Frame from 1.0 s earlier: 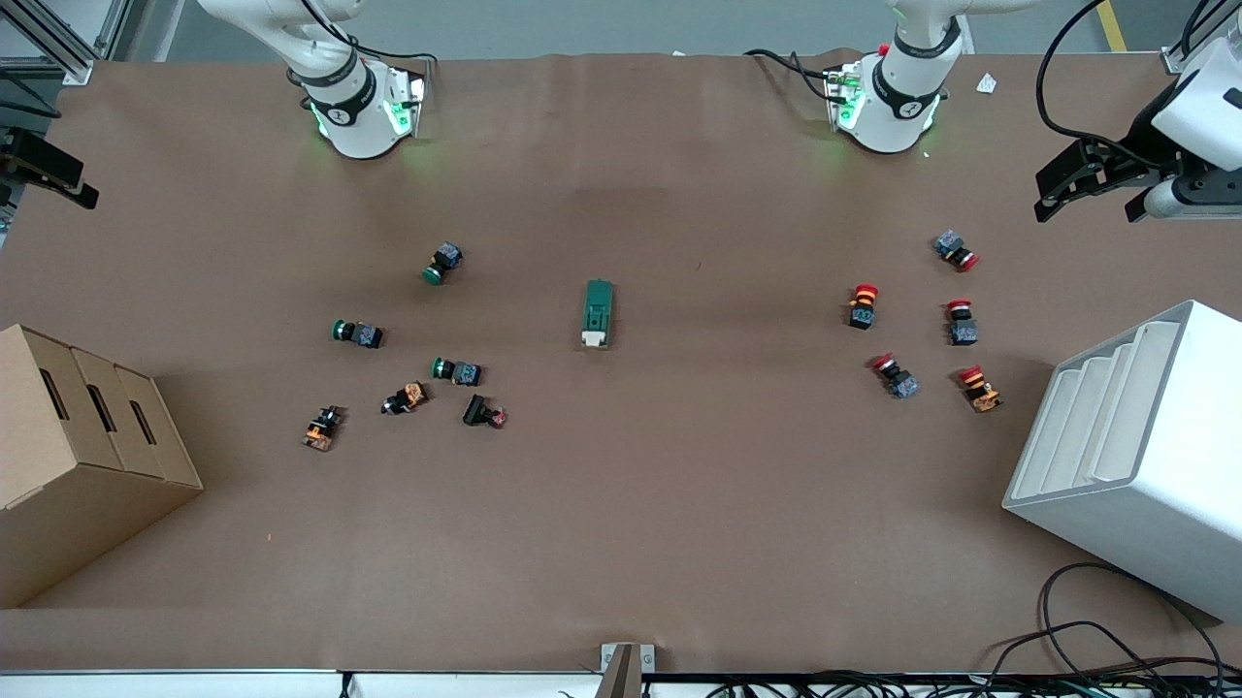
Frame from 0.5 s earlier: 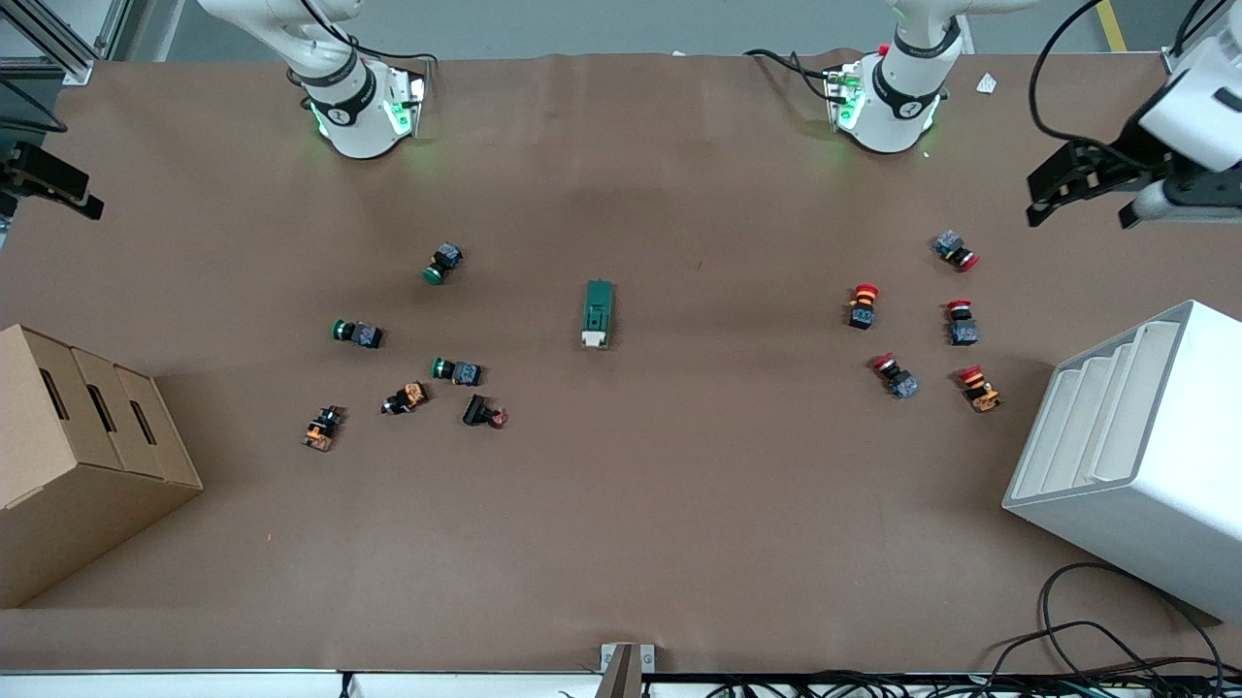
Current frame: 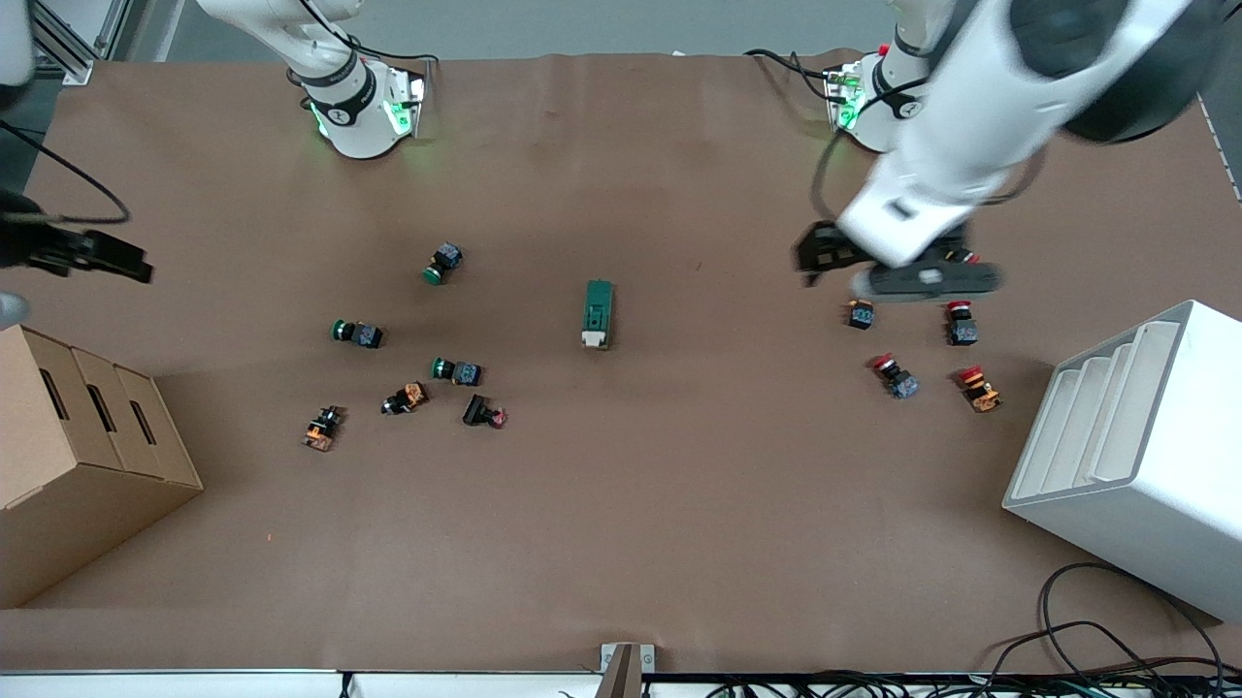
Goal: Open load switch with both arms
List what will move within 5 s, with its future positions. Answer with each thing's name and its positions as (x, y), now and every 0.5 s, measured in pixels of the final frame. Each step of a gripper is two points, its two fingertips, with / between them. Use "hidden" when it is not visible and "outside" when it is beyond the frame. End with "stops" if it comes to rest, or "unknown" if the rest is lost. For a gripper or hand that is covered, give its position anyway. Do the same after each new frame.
robot's left gripper: (813, 280)/(886, 279) (655, 288)/(716, 275) (598, 280)/(647, 261) (585, 275)/(631, 260) (576, 280)/(622, 274) (575, 286)/(622, 285) (579, 293)/(625, 294) (579, 294)/(625, 294) (579, 294)/(625, 294) (579, 294)/(625, 294) (566, 286)/(615, 281)
robot's right gripper: (72, 269)/(147, 275) (267, 271)/(317, 311) (439, 307)/(465, 360) (541, 334)/(552, 384) (577, 321)/(585, 370) (587, 293)/(597, 341) (591, 274)/(604, 323) (583, 253)/(597, 302) (587, 240)/(601, 286) (531, 286)/(556, 332) (364, 354)/(412, 390)

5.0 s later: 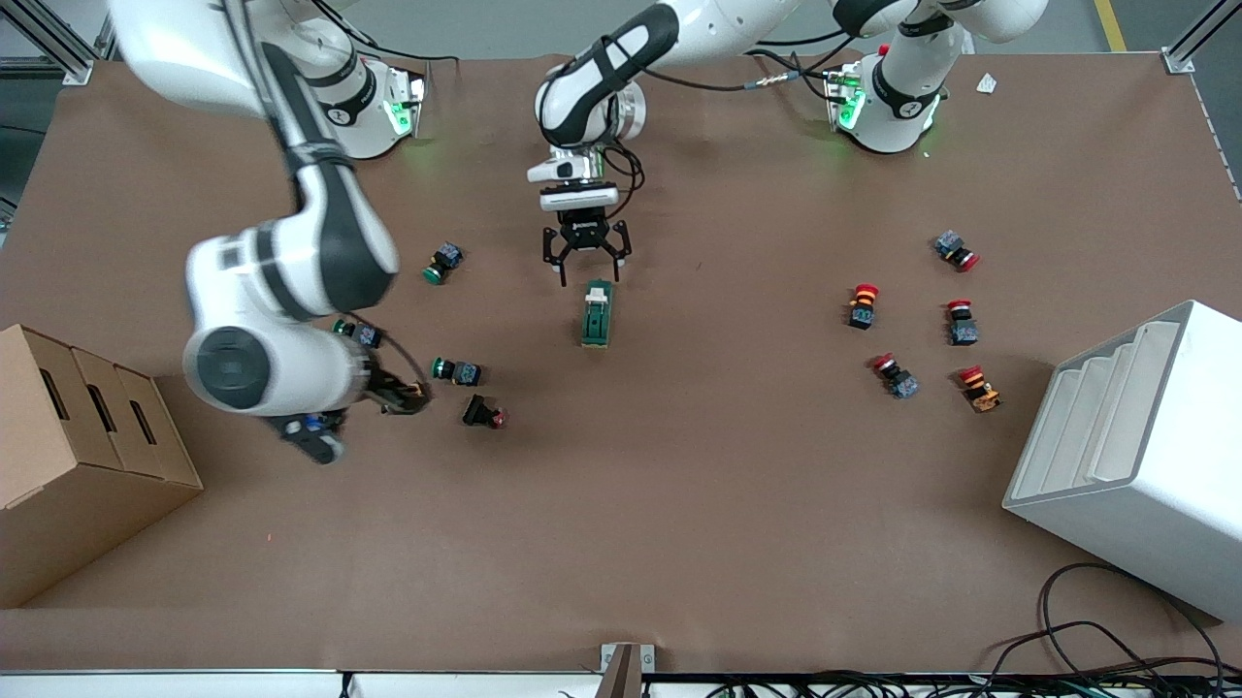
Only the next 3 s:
robot's left gripper: (567, 287)/(615, 282) (575, 280)/(630, 265) (699, 327)/(765, 304) (873, 335)/(950, 314) (975, 274)/(1059, 259) (1012, 224)/(1097, 220) (1010, 209)/(1096, 208)
robot's right gripper: (366, 354)/(414, 390) (197, 383)/(261, 392) (131, 377)/(198, 381) (126, 358)/(195, 361) (100, 341)/(172, 344) (97, 302)/(170, 303) (88, 283)/(162, 284)

